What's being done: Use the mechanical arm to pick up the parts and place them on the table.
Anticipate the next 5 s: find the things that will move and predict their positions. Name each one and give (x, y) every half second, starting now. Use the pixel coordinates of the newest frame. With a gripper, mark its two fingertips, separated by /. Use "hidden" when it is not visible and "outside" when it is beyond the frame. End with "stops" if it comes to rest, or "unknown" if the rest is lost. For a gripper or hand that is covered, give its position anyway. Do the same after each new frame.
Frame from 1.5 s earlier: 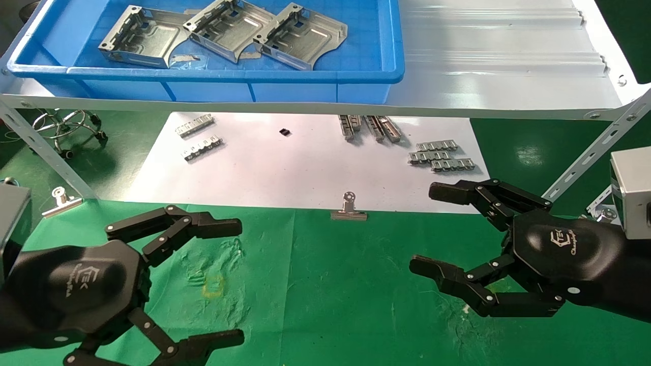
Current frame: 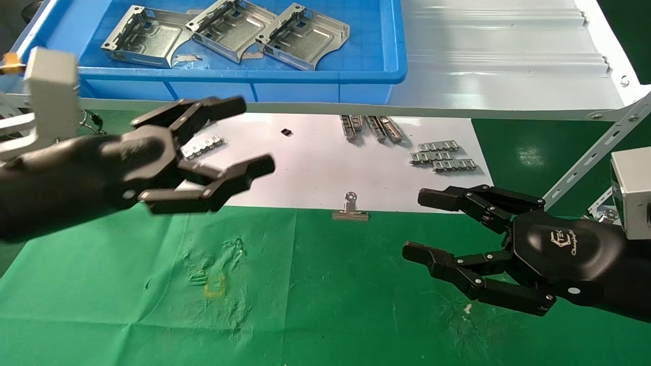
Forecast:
silver metal bracket: (232, 27) (230, 27) (230, 27) (230, 27) (230, 27) (231, 27) (230, 30) (218, 42) (206, 55) (185, 180) (189, 280)
robot's left gripper: (260, 174)/(240, 121) (260, 61)/(229, 27) (239, 34)/(205, 10) (236, 26)/(201, 1) (235, 26)/(205, 6) (228, 22)/(213, 11) outside outside (201, 30)/(197, 23) (187, 156)/(185, 147) (205, 267)/(206, 260)
robot's right gripper: (383, 250)/(396, 195) (379, 232)/(386, 206) (379, 222)/(381, 215) stops

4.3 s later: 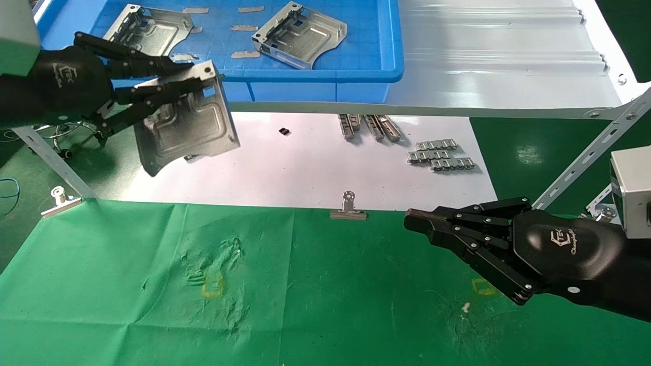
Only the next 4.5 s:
silver metal bracket: (186, 117) (182, 274) (199, 289) (206, 293) (211, 296) stops
robot's left gripper: (187, 96)/(184, 87) (198, 241)/(198, 234) (211, 272)/(212, 265) (216, 283)/(217, 276) (218, 277)/(220, 268) (216, 258)/(217, 232) (212, 227)/(206, 174) (214, 241)/(207, 175) (218, 266)/(214, 194) (219, 297)/(218, 218)
robot's right gripper: (380, 220)/(381, 216) (380, 220)/(381, 216) (380, 220)/(381, 216) (380, 220)/(381, 216) (380, 220)/(381, 216) (380, 220)/(381, 216) (380, 220)/(381, 216) (380, 221)/(381, 216) (379, 229)/(384, 209) (382, 246)/(394, 197)

